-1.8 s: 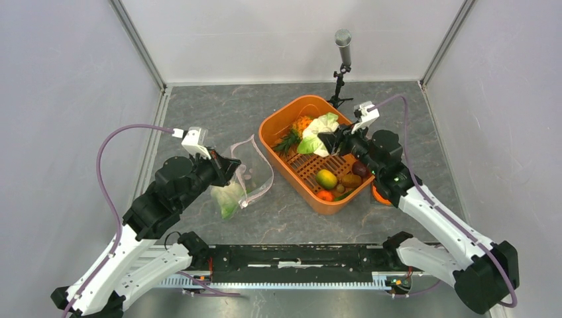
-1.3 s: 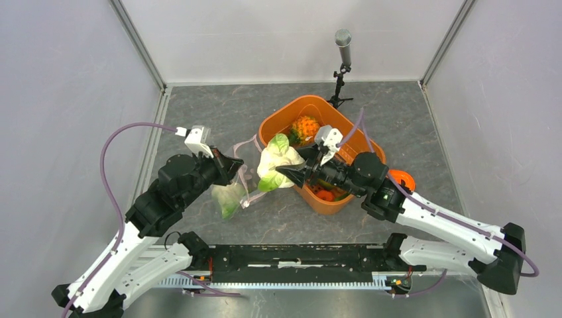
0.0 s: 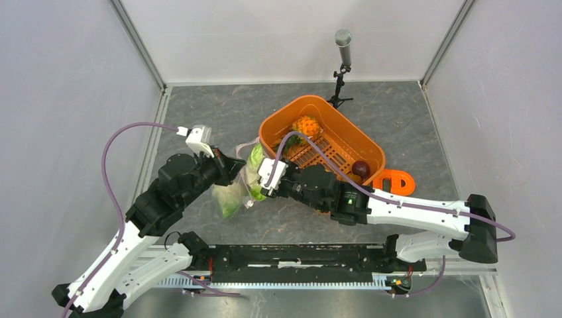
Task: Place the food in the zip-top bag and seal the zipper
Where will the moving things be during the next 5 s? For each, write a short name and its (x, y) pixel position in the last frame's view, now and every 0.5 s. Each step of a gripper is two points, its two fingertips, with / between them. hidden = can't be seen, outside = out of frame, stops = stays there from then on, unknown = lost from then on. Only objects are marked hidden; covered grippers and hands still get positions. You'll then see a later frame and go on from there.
clear zip-top bag: (241, 179) (244, 177) (245, 175) (245, 176) (243, 176) (243, 178) (243, 178) (239, 170) (229, 160) (227, 161) (230, 166)
white cauliflower with green leaves: (260, 172) (255, 167) (252, 165) (252, 168) (250, 170) (252, 174) (253, 174) (251, 169) (239, 158) (237, 161) (240, 168)
pale green cabbage: (228, 199) (230, 197) (233, 196) (235, 195) (233, 196) (232, 199) (231, 198) (237, 189) (230, 176) (225, 178) (226, 185)
robot's left gripper: (244, 161)/(244, 161) (246, 162)/(246, 162) (247, 162)/(247, 162) (247, 162)/(247, 162) (239, 163)/(239, 163) (233, 160)/(233, 160) (233, 160)/(233, 160) (233, 160)/(233, 160) (199, 151)/(199, 151) (213, 159)/(213, 159) (209, 158)/(209, 158)
robot's right gripper: (259, 177)/(267, 161) (255, 165)/(263, 151) (248, 163)/(257, 151) (248, 161)/(258, 150) (238, 164)/(256, 145) (253, 151)/(272, 133) (268, 163)/(281, 152) (270, 161)/(270, 161) (240, 129)/(240, 129) (237, 146)/(237, 146) (239, 153)/(239, 153)

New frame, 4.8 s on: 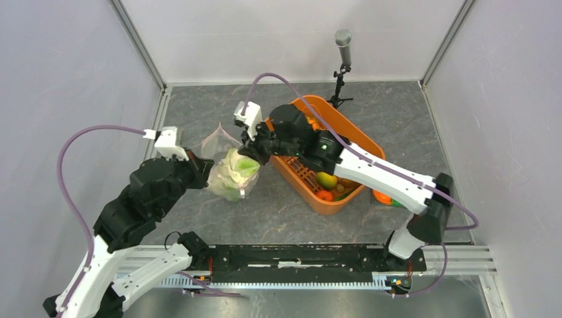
clear zip-top bag: (229, 165) (230, 168) (231, 171) (238, 175) (238, 181) (236, 187) (240, 187) (244, 186) (247, 186) stops
white cauliflower with green leaves: (240, 168) (241, 169) (243, 170) (249, 177) (249, 184) (248, 189) (249, 194) (250, 198) (253, 200) (255, 196) (257, 193)
pale green cabbage: (227, 184) (224, 189) (221, 194) (228, 194) (225, 202) (220, 211) (221, 202) (226, 195) stops
yellow-green mango: (327, 179) (327, 179) (327, 179) (327, 179) (327, 179) (327, 179) (327, 179) (327, 180) (336, 185) stops
robot's left gripper: (213, 160)/(213, 160) (204, 160)/(204, 160) (227, 160)/(227, 160) (225, 160)/(225, 160) (213, 156)/(213, 156) (227, 162)/(227, 162) (228, 160)/(228, 160) (230, 162)/(230, 162) (242, 162)/(242, 162) (242, 156)/(242, 156) (238, 154)/(238, 154)
robot's right gripper: (238, 151)/(238, 151) (238, 145)/(238, 145) (247, 160)/(247, 160) (240, 156)/(240, 156) (246, 149)/(247, 148) (253, 156)/(263, 144) (303, 130)/(325, 118) (324, 165)/(346, 153) (325, 176)/(340, 167) (328, 161)/(332, 158) (326, 172)/(342, 160)

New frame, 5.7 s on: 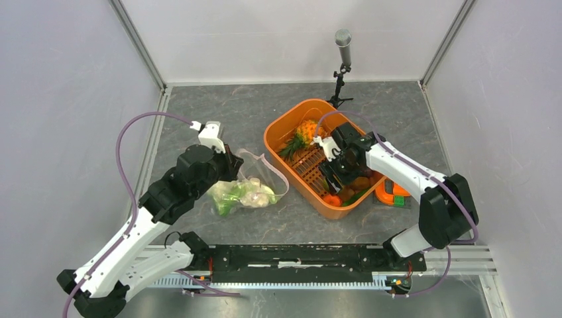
clear zip-top bag: (249, 184) (249, 184) (248, 184) (248, 184) (248, 184) (250, 186) (251, 186) (253, 176) (260, 180) (262, 184) (247, 176)
white cauliflower with green leaves: (256, 193) (256, 193) (256, 193) (256, 193) (256, 193) (258, 195) (260, 193) (266, 182) (274, 184) (276, 188) (259, 175)
pale green cabbage: (226, 197) (226, 197) (226, 197) (226, 197) (226, 197) (226, 197) (227, 197) (238, 194) (253, 201) (256, 208) (235, 194)
yellow-green mango: (332, 184) (315, 166) (319, 170) (322, 165) (323, 154) (291, 164) (271, 178) (253, 166) (250, 170) (246, 176) (234, 165)
robot's left gripper: (241, 160)/(241, 160) (243, 160)/(243, 160) (242, 160)/(242, 160) (240, 160)/(240, 160) (241, 161)/(241, 161) (246, 163)/(246, 163) (250, 161)/(250, 161) (243, 155)/(243, 155) (231, 157)/(231, 157) (231, 160)/(231, 160) (225, 156)/(225, 156)
robot's right gripper: (332, 193)/(344, 184) (331, 177)/(337, 173) (309, 168)/(328, 158) (313, 171)/(326, 164) (314, 151)/(329, 144) (283, 156)/(292, 145) (257, 180)/(266, 168) (241, 164)/(253, 148) (243, 159)/(258, 137) (244, 168)/(255, 142) (229, 155)/(239, 134)

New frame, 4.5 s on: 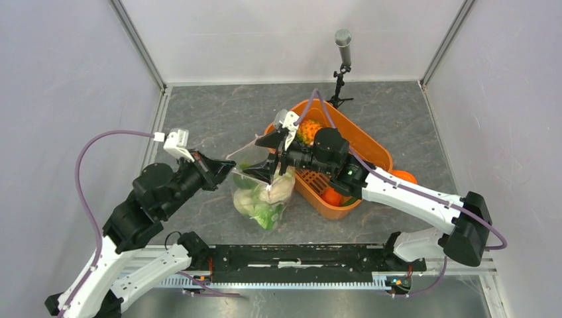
clear zip-top bag: (262, 184) (247, 176) (239, 189) (242, 188) (242, 187) (241, 187) (240, 186) (243, 187) stops
white cauliflower with green leaves: (276, 188) (259, 175) (248, 202) (252, 199) (251, 197) (251, 196) (250, 196) (252, 197) stops
pale green cabbage: (256, 208) (235, 194) (218, 203) (223, 203) stops
yellow-green mango: (246, 176) (234, 165) (235, 180) (240, 177) (239, 175) (238, 174) (237, 174) (240, 174) stops
dark purple round fruit: hidden hidden hidden hidden hidden hidden (359, 172) hidden (313, 144) (282, 165) (262, 179)
robot's right gripper: (244, 168)/(254, 142) (229, 154)/(239, 133) (269, 140)/(291, 118) (331, 163)/(353, 152) (344, 169)/(365, 162) (353, 173)/(374, 166) (359, 173)/(371, 168) (336, 156)/(348, 153) (319, 148)/(329, 144) (274, 177)/(278, 165) (256, 173)/(264, 157)

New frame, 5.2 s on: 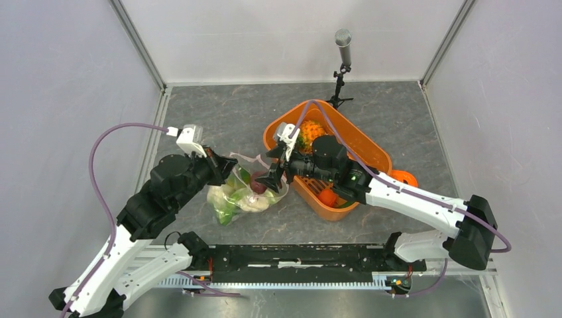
clear zip-top bag: (245, 188) (242, 185) (235, 182) (231, 180) (227, 181) (231, 179) stops
white cauliflower with green leaves: (256, 199) (252, 195) (248, 190) (246, 184) (243, 184) (247, 185) stops
pale green cabbage: (224, 203) (222, 199) (217, 196) stops
orange plastic basket: (327, 160) (327, 160) (327, 160) (326, 159) (312, 143) (300, 145) (311, 163) (318, 172) stops
yellow-green mango: (243, 177) (238, 173) (230, 169) (223, 169) stops
dark purple round fruit: (259, 182) (254, 180) (246, 176) (240, 172) (235, 171) (240, 171) stops
brown potato: hidden (357, 186) (357, 186) (356, 185) (338, 167) (321, 152) hidden hidden hidden hidden hidden
toy pineapple: (301, 140) (301, 140) (301, 140) (301, 140) hidden (276, 126) (290, 147) (298, 156) stops
small orange fruit: (327, 198) (327, 198) (327, 198) (326, 197) (311, 180) (299, 177) hidden hidden (319, 197) (318, 201) (318, 203)
green cucumber: (350, 201) (350, 201) (350, 201) (349, 200) (334, 180) hidden hidden hidden (343, 198) (349, 202) (349, 202)
robot's left gripper: (236, 159)/(236, 159) (226, 156)/(226, 156) (215, 154)/(215, 154) (202, 159)/(202, 159) (196, 161)/(196, 161) (203, 159)/(203, 159) (207, 158)/(207, 158) (202, 159)/(202, 159) (201, 160)/(201, 160) (206, 160)/(206, 160) (206, 160)/(206, 160)
robot's right gripper: (255, 177)/(265, 154) (291, 147)/(312, 130) (304, 169)/(319, 159) (286, 157)/(299, 147) (262, 140)/(277, 128) (287, 138)/(302, 122) (313, 198)/(318, 190) (312, 217)/(325, 201) (308, 179)/(328, 164) (330, 182)/(354, 176) (326, 177)/(347, 171)

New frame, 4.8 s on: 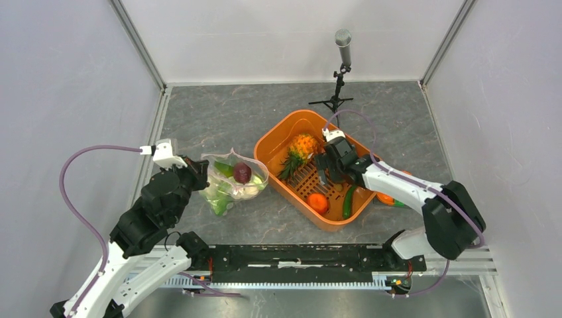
brown potato: hidden hidden (289, 153) (262, 165) (240, 171) (235, 179) (227, 176) (222, 179) stops
robot's left gripper: (206, 160)/(206, 160) (206, 160)/(206, 160) (214, 160)/(214, 160) (221, 159)/(221, 159) (222, 161)/(222, 161) (213, 160)/(213, 160) stops
robot's right gripper: (324, 176)/(347, 170) (330, 173)/(343, 169) (307, 156)/(320, 149) (255, 176)/(261, 162) (235, 175)/(245, 158) (240, 174)/(245, 164) (238, 188)/(239, 187) (232, 176)/(235, 169) (289, 153)/(312, 142) (325, 170)/(351, 171) (337, 183)/(359, 189)

